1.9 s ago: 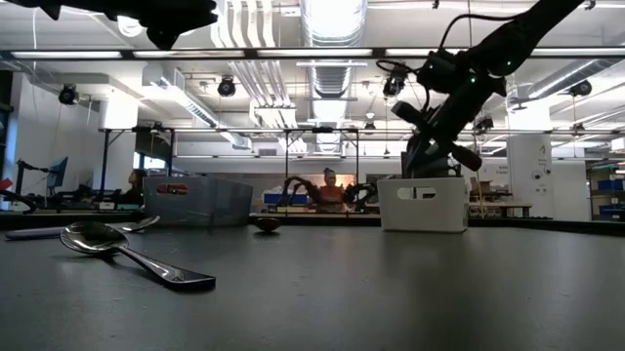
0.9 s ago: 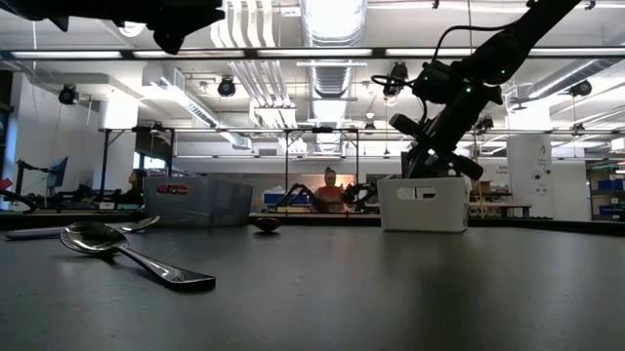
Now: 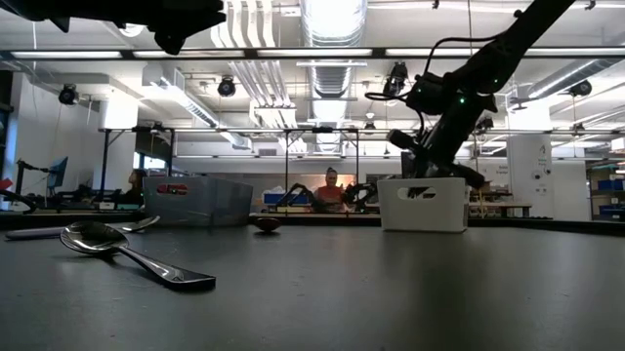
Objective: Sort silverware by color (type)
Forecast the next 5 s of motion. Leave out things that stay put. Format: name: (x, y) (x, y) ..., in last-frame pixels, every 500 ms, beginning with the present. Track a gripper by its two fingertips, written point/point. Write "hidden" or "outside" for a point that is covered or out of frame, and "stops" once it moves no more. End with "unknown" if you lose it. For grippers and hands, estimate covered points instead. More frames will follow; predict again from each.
left gripper: (224, 4)/(227, 18) (224, 4)/(227, 18) (229, 14)/(231, 28) (240, 39)/(240, 57) (234, 65)/(231, 89) (207, 85)/(201, 109) (219, 70)/(211, 91) (124, 132)/(113, 136) (121, 151)/(111, 153) (105, 178)/(93, 180) (93, 197)/(81, 199)
right gripper: (402, 202)/(408, 204) (396, 201)/(413, 206) (393, 170)/(405, 177) (384, 139)/(393, 148) (372, 124)/(380, 131) (355, 96)/(361, 105) (350, 85)/(356, 95) stops

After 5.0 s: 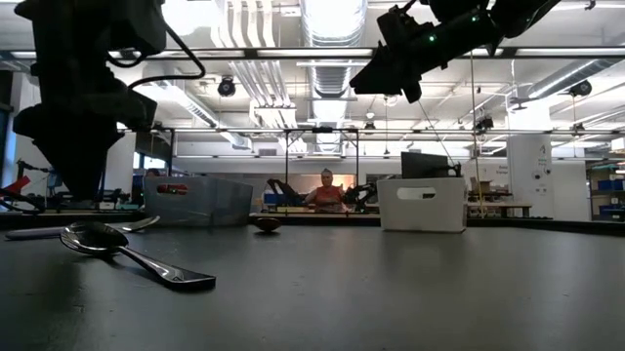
gray-handled spoon: (83, 230) (83, 230) (83, 230) (83, 230) (83, 230) (83, 230) (85, 230) (88, 230) (92, 217) (100, 195) (93, 126)
left gripper: (92, 198)/(80, 200) (103, 213)/(82, 209) (103, 223)/(86, 220) (105, 229)/(89, 225) (111, 234)/(97, 229) (113, 237)/(99, 232) (114, 236)/(102, 232) (115, 235)/(107, 232) (120, 222)/(113, 219) (127, 199)/(120, 197) (122, 134)/(113, 132)

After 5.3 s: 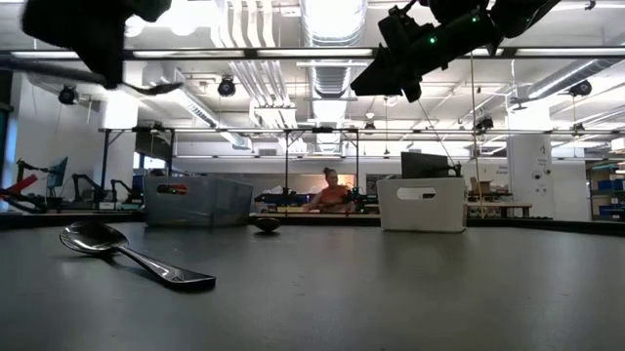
gray-handled spoon: (86, 77) (31, 23) hidden hidden hidden hidden hidden hidden hidden hidden hidden

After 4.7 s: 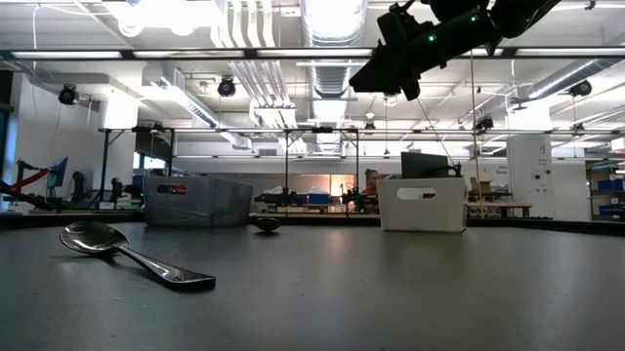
left gripper: outside outside outside outside (115, 80)/(107, 82) (184, 21)/(179, 28) outside outside outside outside outside
right gripper: (349, 81)/(353, 91) (349, 81)/(353, 91) (349, 81)/(353, 91) (349, 81)/(353, 91) (348, 80)/(353, 90) (343, 81)/(348, 92) (325, 96)/(332, 107) (312, 82)/(319, 94) (299, 80)/(307, 91) (265, 119)/(273, 127) (257, 170)/(265, 175)

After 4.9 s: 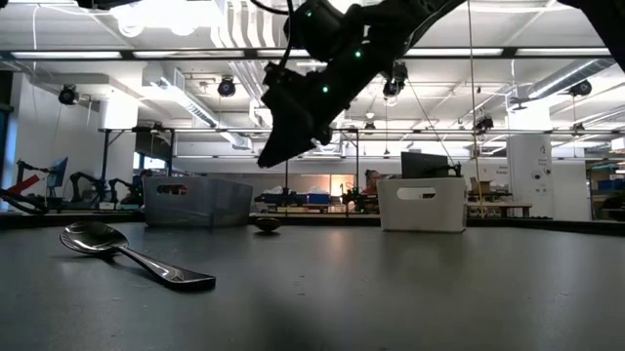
gold spoon: (267, 224) (267, 224) (267, 224) (267, 224) (270, 222) (273, 202) (273, 157) (273, 120) (280, 87) (290, 83) (293, 83)
left gripper: outside outside outside outside outside outside outside outside (208, 16)/(202, 44) (257, 52)/(246, 82) (296, 94)/(274, 113)
right gripper: (258, 163)/(266, 167) (255, 200)/(262, 206) (251, 220)/(259, 223) (252, 228)/(260, 232) (258, 223)/(263, 227) (263, 193)/(269, 198) (272, 130)/(278, 136) (283, 78)/(290, 86) (300, 29)/(306, 39) (315, 19)/(320, 30) (322, 18)/(327, 28)

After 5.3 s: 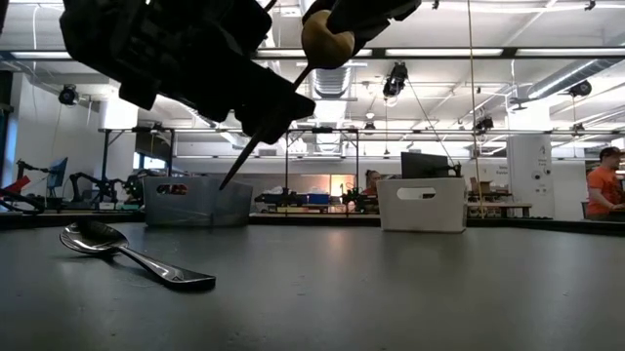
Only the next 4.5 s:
gold spoon: (294, 86) (293, 89) (297, 94) (277, 121) (237, 129) (211, 136) (197, 158) (192, 170) stops
left gripper: (314, 104)/(287, 117) (306, 96)/(293, 107) (313, 95)/(306, 105) (297, 117)/(292, 125) (258, 126)/(254, 132) (229, 136)/(225, 140) (214, 159)/(209, 162) (211, 172)/(206, 173) stops
right gripper: (324, 20)/(330, 30) (327, 24)/(333, 34) (314, 28)/(324, 45) (330, 12)/(344, 32) (348, 0)/(359, 12) (353, 0)/(359, 5) (357, 0)/(363, 7) (375, 2)/(381, 11) (387, 3)/(392, 12) (388, 3)/(393, 12)

